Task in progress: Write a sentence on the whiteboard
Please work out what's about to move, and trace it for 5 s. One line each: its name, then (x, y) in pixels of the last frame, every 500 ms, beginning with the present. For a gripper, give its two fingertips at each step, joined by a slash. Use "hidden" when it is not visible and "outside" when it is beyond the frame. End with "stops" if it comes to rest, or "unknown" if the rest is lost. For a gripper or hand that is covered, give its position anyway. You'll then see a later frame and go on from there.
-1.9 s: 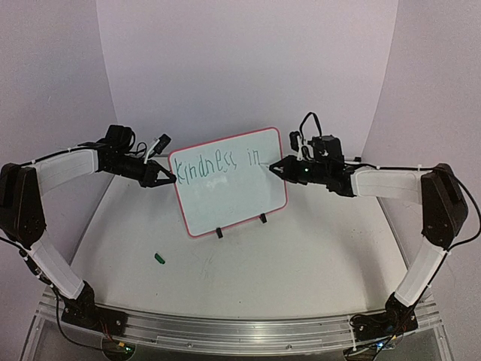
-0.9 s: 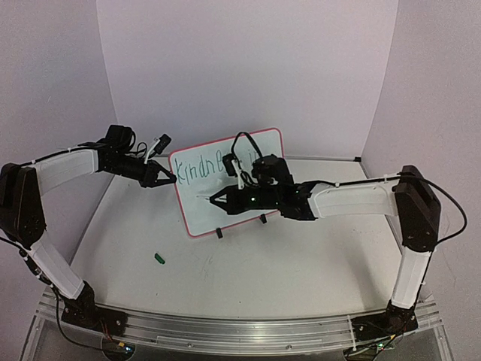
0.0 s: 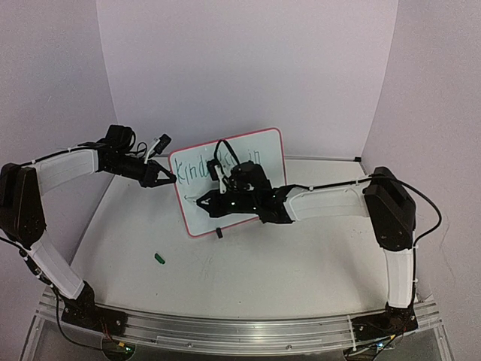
white marker pen: (200, 202) (207, 212) (207, 198) (206, 199) (207, 216) (209, 217) (215, 200) (211, 200) (215, 208) (214, 204) (213, 199)
right gripper: (196, 203)/(197, 200) (203, 213)/(203, 210) (204, 199)/(204, 196) (202, 200)/(203, 197) (203, 217)/(204, 214) (205, 219)/(206, 216) (211, 202)/(212, 199) (208, 202)/(208, 199) (211, 208)/(212, 205) (210, 205)/(211, 202) (209, 201)/(210, 198)

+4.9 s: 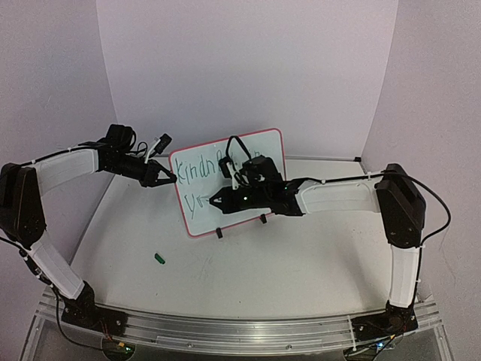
white marker pen: (213, 201) (216, 191) (217, 196) (219, 198) (224, 206) (225, 200) (225, 201) (228, 202) (227, 195) (227, 193) (230, 200)
right gripper: (209, 202)/(210, 199) (212, 193)/(213, 190) (213, 197)/(214, 194) (216, 199)/(216, 196) (220, 207)/(221, 204) (221, 201)/(222, 198) (222, 202)/(222, 199) (224, 203)/(225, 200) (224, 196)/(224, 193) (224, 194)/(224, 191) (226, 201)/(227, 198)

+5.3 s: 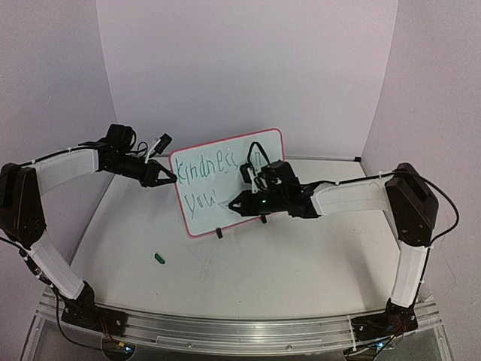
white marker pen: (232, 205) (228, 198) (233, 195) (235, 192) (248, 188) (254, 188) (249, 193) (249, 197) (249, 199) (249, 197) (250, 194)
right gripper: (228, 207)/(228, 204) (224, 199)/(225, 196) (229, 196)/(230, 193) (231, 194)/(232, 191) (244, 189)/(245, 186) (250, 189)/(251, 186) (246, 194)/(246, 191) (245, 198)/(246, 195) (246, 200)/(246, 197) (245, 198)/(246, 195) (246, 195)/(247, 192)

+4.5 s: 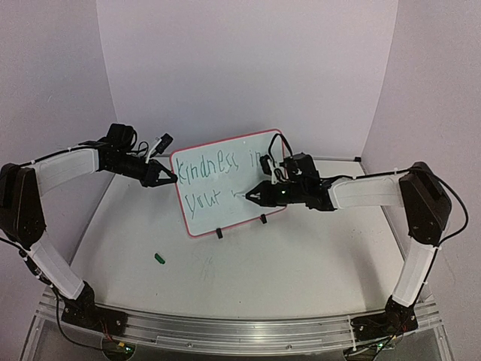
white marker pen: (249, 197) (250, 194) (251, 192) (252, 193) (253, 194) (255, 190) (258, 186) (260, 190) stops
right gripper: (245, 198)/(246, 195) (246, 195)/(247, 192) (248, 193)/(248, 190) (249, 194)/(249, 191) (250, 195)/(250, 192) (251, 191)/(252, 188) (254, 187)/(255, 184) (256, 191)/(257, 188) stops

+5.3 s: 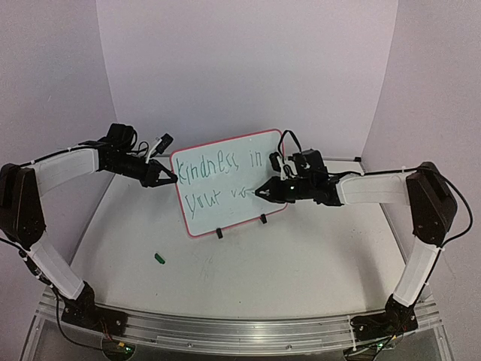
white marker pen: (259, 193) (259, 191) (264, 183) (262, 188) (260, 186) (261, 188) (263, 191) (264, 191) (266, 187) (264, 188) (264, 191)
right gripper: (255, 194)/(256, 191) (255, 191)/(256, 188) (260, 184)/(261, 181) (258, 189)/(259, 186) (256, 187)/(257, 184) (257, 189)/(258, 186) (259, 192)/(260, 189) (260, 191)/(261, 188) (262, 188)/(263, 185) (261, 188)/(261, 185) (260, 192)/(261, 189)

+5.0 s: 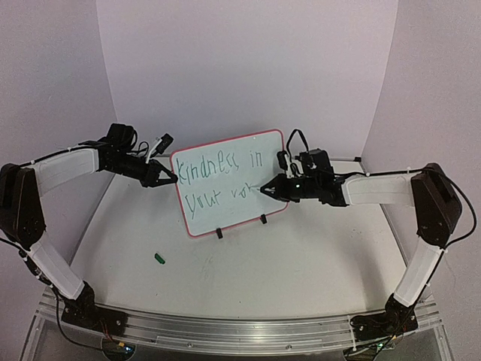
white marker pen: (264, 190) (265, 197) (267, 196) (271, 188) (267, 192) (269, 192) (271, 183) (272, 187) (272, 190) (275, 189) (279, 184)
right gripper: (260, 191)/(261, 188) (261, 198)/(262, 195) (264, 197)/(265, 194) (267, 188)/(268, 185) (264, 193)/(264, 190) (265, 193)/(266, 190) (267, 184)/(268, 181) (268, 188)/(269, 185) (269, 191)/(269, 188) (271, 190)/(272, 187) (275, 185)/(276, 182)

